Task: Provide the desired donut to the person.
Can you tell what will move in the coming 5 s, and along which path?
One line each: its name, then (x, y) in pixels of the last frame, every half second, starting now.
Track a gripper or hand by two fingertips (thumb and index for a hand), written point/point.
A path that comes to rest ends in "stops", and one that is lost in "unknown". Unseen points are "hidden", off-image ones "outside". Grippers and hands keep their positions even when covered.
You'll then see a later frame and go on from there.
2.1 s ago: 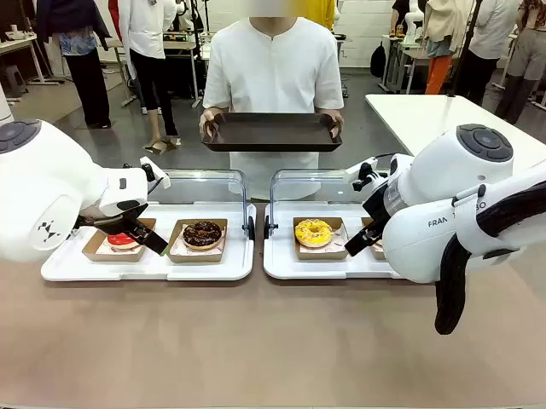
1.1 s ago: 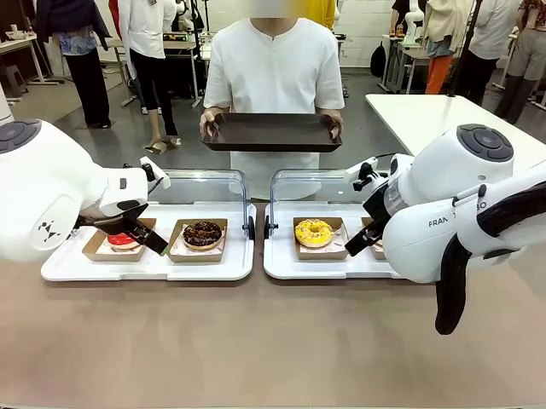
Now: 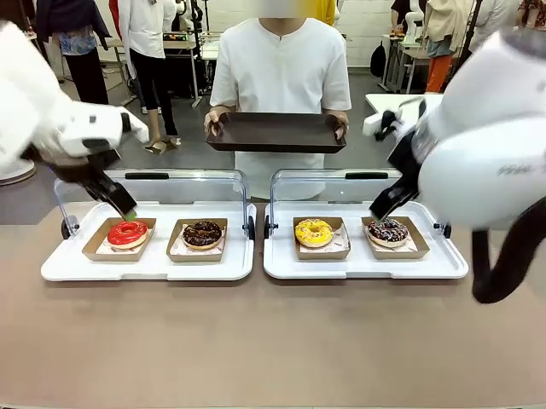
black serving tray: (276, 133) (279, 133) (276, 132) (273, 133) (273, 133) (272, 133) (273, 130) (276, 125) (277, 123) (275, 120) (270, 119)
hand on the left: (217, 119)/(216, 135) (221, 119)/(219, 135) (216, 119)/(215, 134) (213, 118)/(212, 134) (213, 118)/(211, 135) (212, 118)/(210, 135) (210, 113)/(206, 132) (205, 87)/(192, 100) (198, 94)/(182, 106) (198, 145)/(189, 173) (200, 144)/(196, 174)
hand on the right: (339, 119)/(338, 137) (344, 119)/(342, 137) (340, 119)/(338, 136) (337, 119)/(336, 137) (336, 118)/(335, 136) (335, 118)/(334, 137) (334, 116)/(335, 135) (335, 113)/(337, 132) (335, 110)/(338, 129) (333, 108)/(335, 127) (329, 107)/(332, 125)
robot's left gripper: (131, 217)/(102, 197) (106, 160)/(74, 140) (108, 167)/(76, 147) (87, 153)/(81, 139) (17, 128)/(40, 113) (7, 142)/(27, 125) outside/(12, 127) outside/(15, 132) stops
robot's right gripper: (410, 196)/(376, 218) (442, 146)/(401, 169) (440, 152)/(400, 175) (451, 142)/(442, 154) (492, 120)/(513, 116) (495, 124)/(513, 118) (498, 134)/(516, 131) (500, 141)/(519, 142) stops

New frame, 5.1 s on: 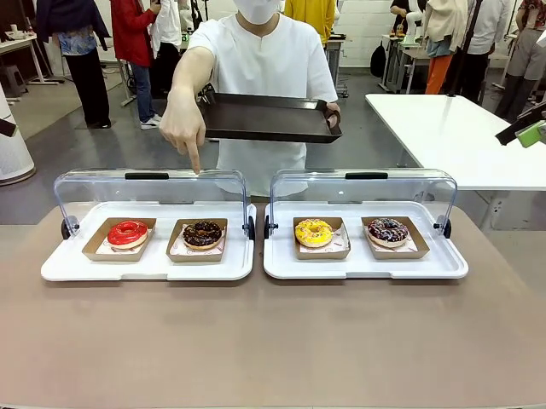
robot's left gripper: outside/(15, 133) outside/(15, 133) outside/(15, 133) (1, 150)/(21, 138) (29, 169)/(55, 150) (88, 198)/(109, 174) (128, 227)/(144, 200) (150, 253)/(165, 224) (162, 264)/(176, 237) stops

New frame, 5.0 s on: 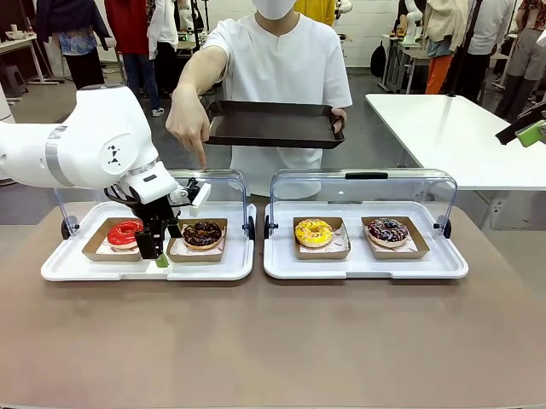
chocolate donut in cardboard box: (198, 239) (198, 239) (198, 239) (198, 239) (198, 239) (198, 239) (198, 239) (199, 237) (199, 236) (190, 236) (172, 213)
hand on the left: (206, 140)/(204, 169) (202, 138)/(202, 167) (205, 127)/(205, 152) (207, 116)/(207, 137) (209, 115)/(207, 134) stops
robot's left gripper: (164, 265)/(178, 238) (168, 268)/(181, 242) (170, 265)/(181, 238) (169, 266)/(179, 240) (169, 266)/(178, 240) (170, 268)/(179, 242) (176, 262)/(178, 256) (177, 259)/(177, 258) (177, 258)/(177, 257) (169, 256)/(169, 256) (134, 230)/(135, 230)

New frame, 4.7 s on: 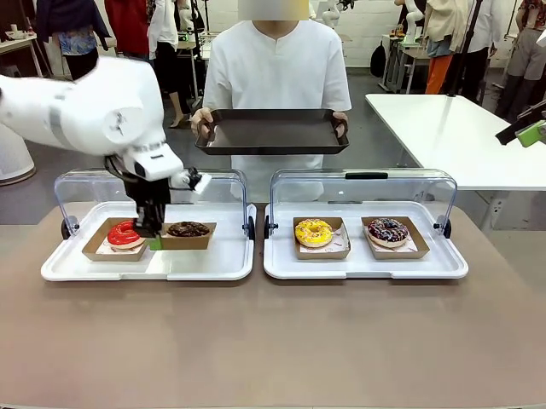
chocolate donut in cardboard box: (184, 235) (164, 199) (160, 162) (166, 155) (167, 155) (170, 151) (185, 135) (198, 128) (206, 133) (214, 137) (216, 141)
black serving tray: (272, 132) (271, 130) (269, 129) (264, 137) (260, 146) stops
hand on the left: (211, 119)/(207, 135) (210, 117)/(204, 132) (207, 117)/(200, 132) (198, 122)/(190, 138) (191, 129)/(181, 144) (188, 132)/(178, 148) stops
hand on the right: (334, 115)/(339, 135) (333, 113)/(338, 132) (331, 112)/(337, 132) (330, 119)/(336, 139) (330, 125)/(337, 147) stops
robot's left gripper: (158, 249)/(158, 249) (123, 215)/(123, 214) (125, 175)/(125, 174) (135, 169)/(135, 169) (133, 166)/(134, 166) (134, 166)/(134, 166) (150, 140)/(151, 139) (170, 139)/(170, 138) (184, 143)/(184, 143) (188, 150)/(190, 148) (188, 150)/(193, 141)

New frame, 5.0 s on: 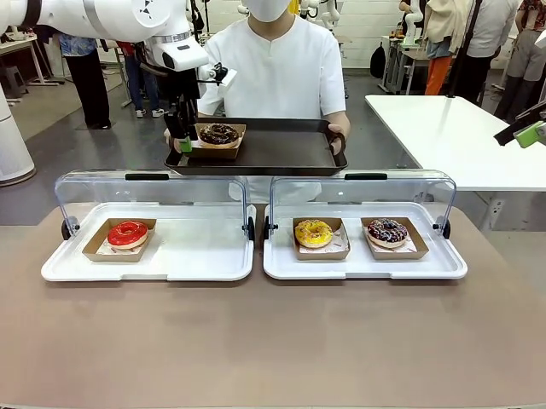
chocolate donut in cardboard box: (216, 141) (216, 139) (214, 139) (211, 139) (208, 138) (206, 136) (210, 131) (223, 122) (233, 129) stops
black serving tray: (257, 147) (256, 145) (255, 145) (252, 145) (249, 144) (247, 143) (251, 137) (262, 127) (269, 133) stops
hand on the left: (186, 131)/(178, 149) (185, 130)/(178, 148) (184, 129)/(176, 147) (182, 128)/(173, 146) (180, 126)/(172, 146) (177, 124)/(170, 145) (181, 119)/(175, 139) (197, 113)/(191, 130) (208, 120)/(204, 135) stops
hand on the right: (329, 127)/(336, 149) (330, 126)/(336, 149) (328, 127)/(334, 149) (326, 126)/(332, 149) (324, 125)/(330, 148) (322, 124)/(328, 147) (323, 118)/(328, 140) (329, 111)/(332, 130) (332, 117)/(334, 135) stops
robot's left gripper: (188, 150)/(193, 141) (184, 151)/(194, 133) (183, 151)/(194, 132) (163, 144)/(178, 125) (111, 165)/(132, 140) (107, 171)/(128, 144) (107, 171)/(128, 144) (101, 168)/(120, 142) (13, 172)/(36, 146) outside outside

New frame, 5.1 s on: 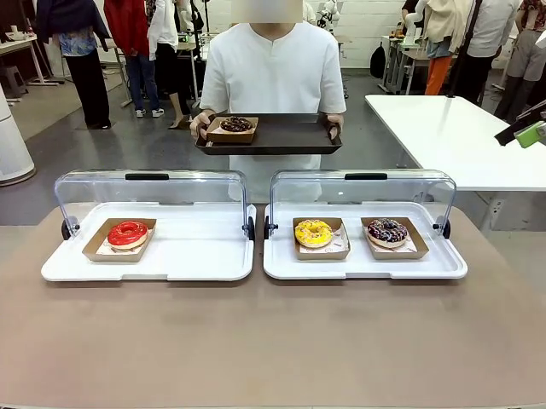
chocolate donut in cardboard box: (233, 130) (233, 130) (234, 130) (232, 128) (229, 124) (221, 123) (215, 124) (217, 128) (217, 128) (222, 129) (224, 130)
black serving tray: (269, 134) (270, 134) (271, 134) (270, 132) (268, 129) (260, 129) (255, 129) (257, 132) (257, 132) (261, 133) (262, 134)
hand on the left: (209, 121)/(205, 136) (186, 99)/(173, 109) (164, 78)/(141, 83) (140, 91)/(117, 100) (116, 158)/(106, 183) (104, 153)/(96, 180) (98, 150)/(92, 178) (99, 150)/(93, 178) (103, 153)/(96, 181) (110, 153)/(105, 174) (112, 153)/(108, 173)
hand on the right: (331, 118)/(333, 136) (331, 118)/(333, 136) (330, 118)/(333, 136) (330, 116)/(333, 134) (329, 112)/(332, 130) (324, 111)/(327, 130) (320, 111)/(322, 130) (321, 113)/(325, 132) (321, 113)/(325, 132) (326, 115)/(330, 133) (328, 116)/(331, 134)
robot's left gripper: outside outside outside outside outside outside outside outside/(12, 190) (34, 248)/(60, 217) (61, 260)/(83, 232) (64, 258)/(84, 230)

